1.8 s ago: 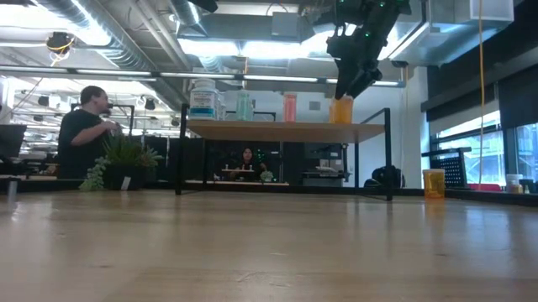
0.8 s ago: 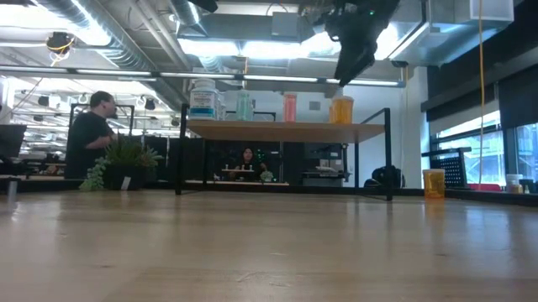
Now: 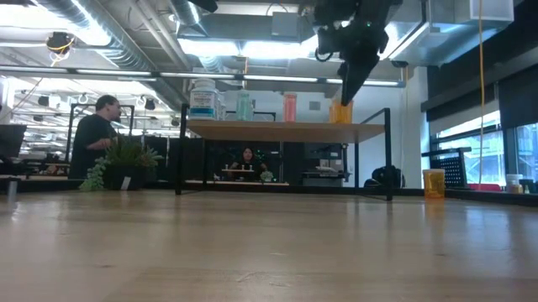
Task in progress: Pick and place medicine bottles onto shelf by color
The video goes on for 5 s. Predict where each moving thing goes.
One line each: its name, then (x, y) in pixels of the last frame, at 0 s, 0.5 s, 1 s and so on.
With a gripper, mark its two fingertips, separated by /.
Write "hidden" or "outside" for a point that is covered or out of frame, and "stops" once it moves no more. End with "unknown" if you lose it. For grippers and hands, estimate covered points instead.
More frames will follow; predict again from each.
right gripper: (344, 106)/(346, 104) (346, 110)/(348, 109) (359, 109)/(362, 108) (387, 99)/(394, 98) (414, 89)/(426, 89) (420, 123)/(438, 119) (424, 147)/(445, 142) (425, 162)/(449, 157) (424, 167)/(448, 163) (422, 172)/(446, 167) (421, 176)/(444, 172)

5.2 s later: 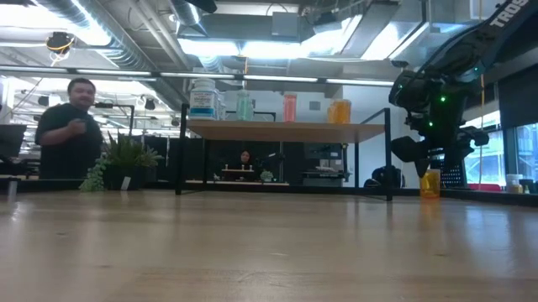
right gripper: (421, 177)/(444, 172) (421, 177)/(443, 172) (421, 177)/(440, 174) (422, 181)/(438, 176) (427, 181)/(437, 178) (434, 172)/(441, 168) (425, 132)/(435, 132) (418, 131)/(427, 133) (414, 129)/(425, 133) (417, 131)/(428, 133) (414, 132)/(442, 136)

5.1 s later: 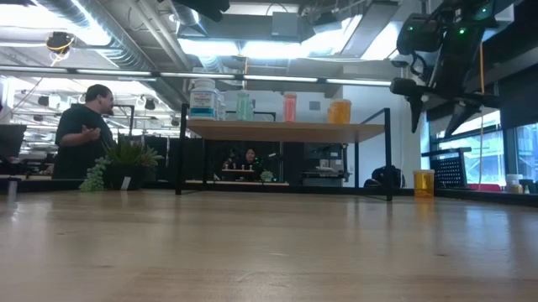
right gripper: (414, 133)/(446, 137) (411, 129)/(442, 135) (409, 125)/(439, 132) (406, 121)/(436, 130) (409, 145)/(437, 150) (411, 169)/(438, 170) (410, 171)/(437, 173) (408, 174)/(436, 175) (409, 174)/(435, 176) (411, 174)/(435, 176) (414, 174)/(435, 176)

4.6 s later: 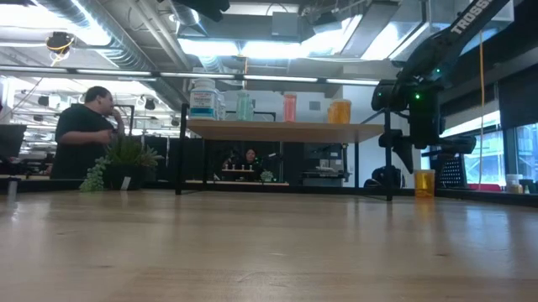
orange pill bottle: (425, 184) (426, 184) (426, 184) (427, 184) (428, 184) (428, 183) (428, 181) (431, 171) (435, 159) (437, 146) (438, 157)
right gripper: (412, 174)/(435, 176) (414, 174)/(435, 176) (414, 174)/(435, 176) (415, 174)/(436, 176) (415, 174)/(437, 177) (416, 174)/(438, 177) (415, 171)/(437, 174) (418, 161)/(441, 164) (422, 148)/(446, 151) (425, 133)/(451, 138) (425, 142)/(454, 148)

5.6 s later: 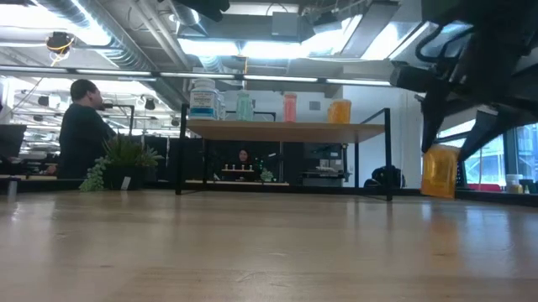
orange pill bottle: (440, 171) (446, 178) (443, 177) (440, 181) stops
right gripper: (425, 152)/(459, 161) (429, 159)/(466, 169) (427, 158)/(464, 169) (423, 157)/(462, 169) (422, 156)/(462, 168) (419, 154)/(457, 163) (412, 139)/(449, 149) (420, 136)/(456, 145) (427, 135)/(463, 143) (421, 119)/(456, 125) (413, 102)/(448, 102)

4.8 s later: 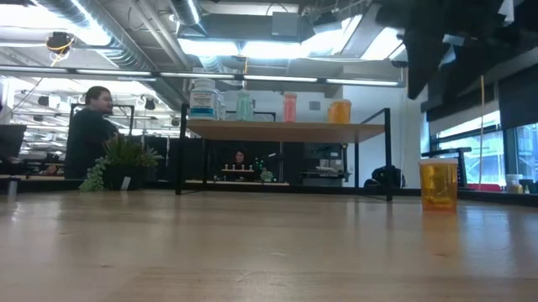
right gripper: (412, 99)/(446, 101) (415, 107)/(451, 104) (423, 109)/(460, 106) (424, 121)/(460, 117) (419, 124)/(456, 120) (417, 130)/(458, 124) (419, 150)/(464, 140) (419, 161)/(460, 153) (417, 157)/(459, 159) (421, 167)/(463, 172) (418, 166)/(461, 172)

